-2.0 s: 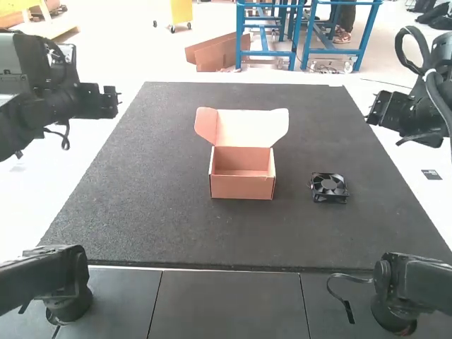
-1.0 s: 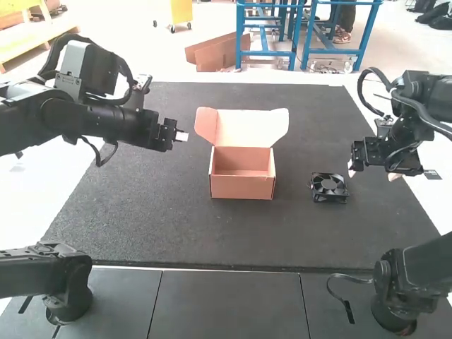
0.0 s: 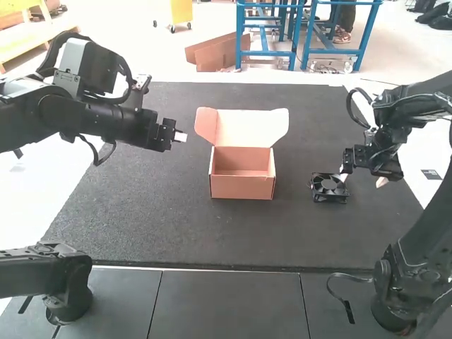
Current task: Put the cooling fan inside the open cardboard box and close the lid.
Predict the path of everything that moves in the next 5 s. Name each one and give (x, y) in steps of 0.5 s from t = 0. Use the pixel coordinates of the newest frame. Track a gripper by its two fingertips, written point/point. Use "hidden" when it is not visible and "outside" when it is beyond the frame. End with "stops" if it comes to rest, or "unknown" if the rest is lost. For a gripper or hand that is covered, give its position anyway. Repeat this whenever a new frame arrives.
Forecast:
black cooling fan: (329, 188) (329, 188) (330, 187) (331, 187) (333, 187) (340, 172) (320, 144) (278, 143) (253, 156) (244, 155) (243, 158)
robot's left gripper: (151, 132)/(183, 136) (151, 131)/(183, 134) (151, 131)/(183, 134) (151, 129)/(184, 133) (152, 129)/(184, 133) (152, 126)/(184, 129) stops
robot's right gripper: (345, 178)/(376, 182) (344, 184)/(375, 188) (344, 179)/(374, 183) (342, 188)/(373, 192) (350, 191)/(350, 191) (356, 180)/(356, 180) (342, 147)/(342, 147) (297, 149)/(297, 149) (272, 159)/(272, 159) (262, 156)/(262, 156) (258, 157)/(258, 157)

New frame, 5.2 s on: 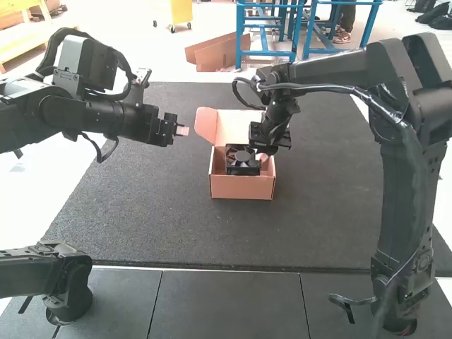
black cooling fan: (242, 160) (239, 178) stops
robot's left gripper: (153, 126)/(185, 129) (153, 125)/(185, 128) (158, 125)/(190, 122) (149, 126)/(182, 121) (151, 132)/(183, 128) (160, 130)/(190, 126) (172, 124)/(202, 120) (184, 126)/(213, 122) (184, 127)/(213, 122) (184, 127)/(214, 123) (188, 128)/(218, 124)
robot's right gripper: (259, 159)/(259, 159) (244, 164)/(267, 167) (240, 95)/(268, 106) (296, 108)/(326, 112) (290, 108)/(318, 112) (280, 117)/(307, 121) (276, 114)/(302, 118) (278, 115)/(290, 117) (282, 115)/(282, 115) (271, 118)/(271, 118) (275, 126)/(275, 126)

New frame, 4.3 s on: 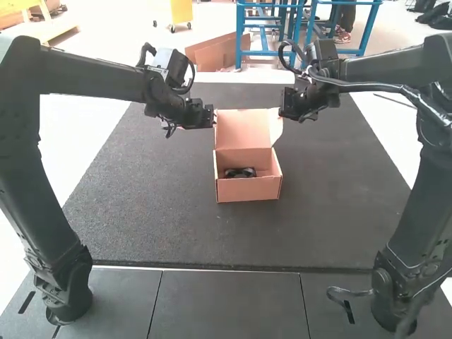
cardboard box with hinged lid: (247, 155) (246, 155) (246, 155) (245, 155) (246, 157) (246, 159) (246, 160) (246, 163) (246, 168) (246, 174) (246, 174)
robot's left gripper: (184, 127)/(213, 122) (186, 126)/(215, 122) (190, 131)/(219, 127) (186, 144)/(216, 141) (186, 160)/(217, 159) (176, 171)/(207, 171) (168, 119)/(199, 117) (203, 117)/(232, 117) (214, 136)/(244, 138) (220, 160)/(249, 165) (220, 138)/(251, 142)
robot's right gripper: (279, 116)/(279, 116) (271, 122)/(271, 122) (275, 135)/(275, 135) (275, 153)/(275, 153) (278, 165)/(278, 165) (268, 165)/(297, 168) (287, 123)/(319, 126) (296, 121)/(329, 125) (300, 120)/(334, 124) (303, 122)/(337, 127) (304, 117)/(337, 122)

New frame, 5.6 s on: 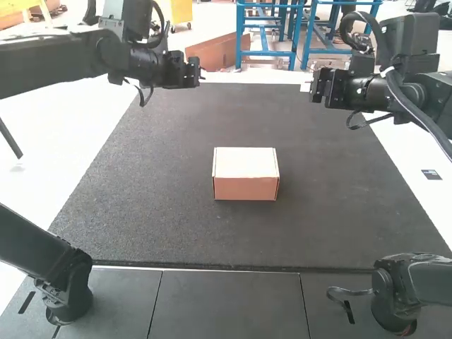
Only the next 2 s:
robot's left gripper: (170, 81)/(203, 76) (142, 92)/(175, 88) (114, 108)/(149, 105) (95, 118)/(136, 125) (107, 136)/(146, 147)
robot's right gripper: (304, 89)/(338, 91) (319, 104)/(354, 105) (335, 121)/(372, 124) (339, 115)/(378, 117) (329, 143)/(366, 142)

